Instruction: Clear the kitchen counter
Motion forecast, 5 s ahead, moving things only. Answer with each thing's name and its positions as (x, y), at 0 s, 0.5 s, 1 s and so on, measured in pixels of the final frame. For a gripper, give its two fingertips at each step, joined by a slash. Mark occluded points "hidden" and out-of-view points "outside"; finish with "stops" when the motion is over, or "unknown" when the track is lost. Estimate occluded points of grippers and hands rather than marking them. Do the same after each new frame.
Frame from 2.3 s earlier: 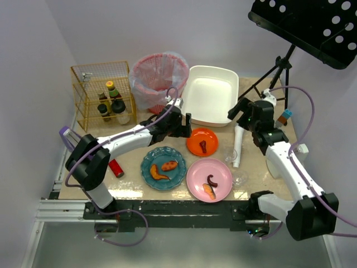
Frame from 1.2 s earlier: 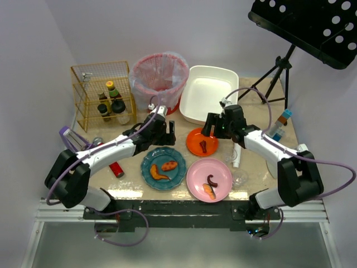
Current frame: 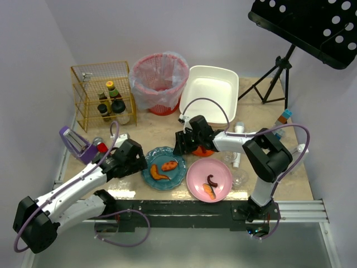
robot's left gripper: (130, 171)/(146, 165) (137, 182)/(148, 178) (144, 180)/(152, 176) (145, 179)/(153, 176) (145, 179)/(153, 176) (145, 179)/(153, 176) (145, 179)/(153, 176) (146, 179)/(152, 176) stops
robot's right gripper: (174, 153)/(180, 150) (172, 154)/(178, 152) (169, 155)/(176, 151) (165, 154)/(176, 148) (171, 141)/(186, 136) (176, 125)/(192, 121) (174, 142)/(187, 138) (172, 151)/(182, 147) (171, 155)/(177, 151) (174, 153)/(175, 152) (174, 153)/(175, 152)

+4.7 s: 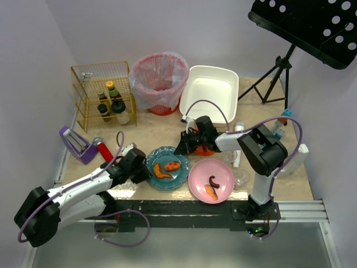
teal scalloped plate: (167, 168) (168, 166) (169, 164) (171, 161) (168, 159) (161, 153) (158, 151) stops
curved orange chicken wing: (160, 173) (161, 170) (162, 168) (163, 165) (160, 162) (153, 156) (150, 154) stops
oval spotted orange chicken piece: (172, 166) (173, 165) (174, 163) (177, 160) (173, 159) (166, 154) (163, 151) stops
robot's left gripper: (147, 178)/(151, 176) (147, 176)/(151, 174) (147, 171)/(151, 170) (149, 167)/(153, 165) (148, 165)/(152, 163) (136, 153)/(141, 152) (135, 153)/(141, 151) (121, 150)/(136, 145) (121, 141)/(124, 140) (131, 153)/(131, 153) (138, 160)/(138, 160)
robot's right gripper: (175, 153)/(175, 153) (176, 151)/(177, 151) (178, 150)/(179, 149) (180, 149)/(184, 148) (182, 147)/(182, 147) (174, 141)/(175, 141) stops

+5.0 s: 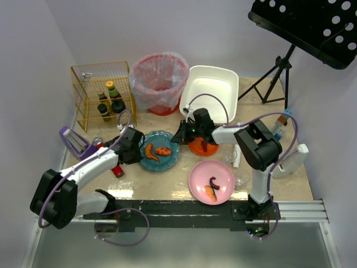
robot's left gripper: (138, 160)/(138, 160) (139, 160)/(139, 160) (139, 160)/(140, 160) (143, 160)/(143, 160) (145, 160)/(145, 160) (145, 160)/(145, 160) (138, 159)/(139, 158) (137, 166)/(138, 166) (136, 165)/(138, 164) (137, 165)/(139, 164) (137, 170)/(139, 169)

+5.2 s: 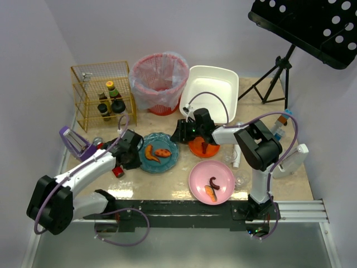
teal scalloped plate: (157, 153) (157, 153) (161, 155) (163, 165) (163, 165) (162, 164) (159, 164) (158, 166) stops
curved orange chicken wing: (150, 155) (150, 154) (152, 155) (156, 160) (156, 160) (156, 159) (154, 159) stops
oval spotted orange chicken piece: (162, 153) (162, 153) (165, 156) (165, 169) (165, 169) (163, 168) (160, 168) (158, 170) stops
robot's left gripper: (137, 167)/(138, 166) (138, 161)/(140, 160) (140, 163)/(141, 163) (141, 159)/(143, 158) (141, 159)/(143, 158) (142, 159)/(143, 159) (142, 157)/(143, 157) (143, 155)/(143, 155) (143, 155)/(143, 155) (142, 155)/(142, 155) (138, 158)/(142, 157)
robot's right gripper: (171, 139)/(178, 138) (171, 139)/(178, 138) (171, 139)/(178, 138) (170, 139)/(178, 137) (176, 145)/(185, 143) (177, 152)/(186, 149) (175, 155)/(183, 153) (174, 160)/(179, 159) (169, 164)/(173, 164) (169, 164)/(170, 165) (168, 163)/(169, 163)

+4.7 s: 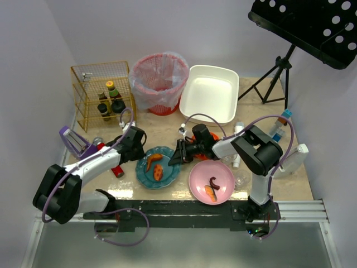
teal scalloped plate: (158, 167) (158, 167) (157, 164) (152, 154) (144, 133) (142, 95) (158, 62) (170, 61) (175, 58) (180, 49) (190, 38)
curved orange chicken wing: (153, 160) (152, 159) (150, 156) (146, 145) (139, 123) (138, 84) (157, 53) (170, 54) (166, 60) hidden hidden
oval spotted orange chicken piece: (158, 173) (157, 172) (156, 170) (152, 159) (143, 139) (140, 100) (153, 66) (165, 66) (166, 70) hidden hidden
robot's left gripper: (142, 156)/(142, 156) (137, 157)/(141, 156) (134, 147)/(141, 145) (131, 140)/(139, 138) (112, 100)/(126, 95) (104, 102)/(119, 96) (105, 104)/(120, 98) (108, 108)/(123, 102) (111, 110)/(126, 105) (113, 111)/(127, 106) (115, 112)/(130, 107)
robot's right gripper: (168, 164)/(170, 164) (167, 162)/(169, 162) (166, 160)/(168, 161) (164, 151)/(165, 152) (159, 135)/(160, 136) (151, 95)/(151, 97) (169, 62)/(170, 64) (180, 65)/(182, 67) (185, 57)/(187, 58) (183, 54)/(186, 54) (201, 43)/(203, 45)

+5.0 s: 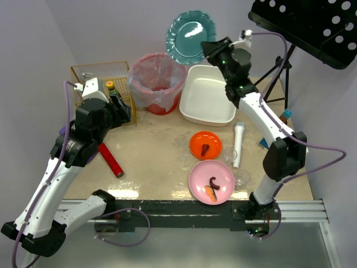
teal scalloped plate: (191, 37) (211, 56) (215, 70) (212, 80) (209, 86) (207, 88) (207, 87) (207, 87) (207, 88) stops
robot's left gripper: (115, 112)/(130, 107) (114, 112)/(128, 108) (116, 116)/(131, 112) (118, 118)/(132, 114) (120, 118)/(134, 114) (121, 120)/(135, 116) (121, 120)/(135, 116) (121, 122)/(135, 118) (122, 124)/(136, 120) (124, 125)/(137, 122) (124, 126)/(138, 123)
robot's right gripper: (203, 42)/(205, 44) (220, 63)/(220, 65) (227, 74)/(228, 77) (220, 86)/(221, 88) (217, 88)/(218, 91) (215, 92)/(216, 94) (214, 90)/(215, 92) (212, 83)/(217, 94) (212, 84)/(218, 95) (215, 87)/(222, 98) (217, 88)/(226, 99)

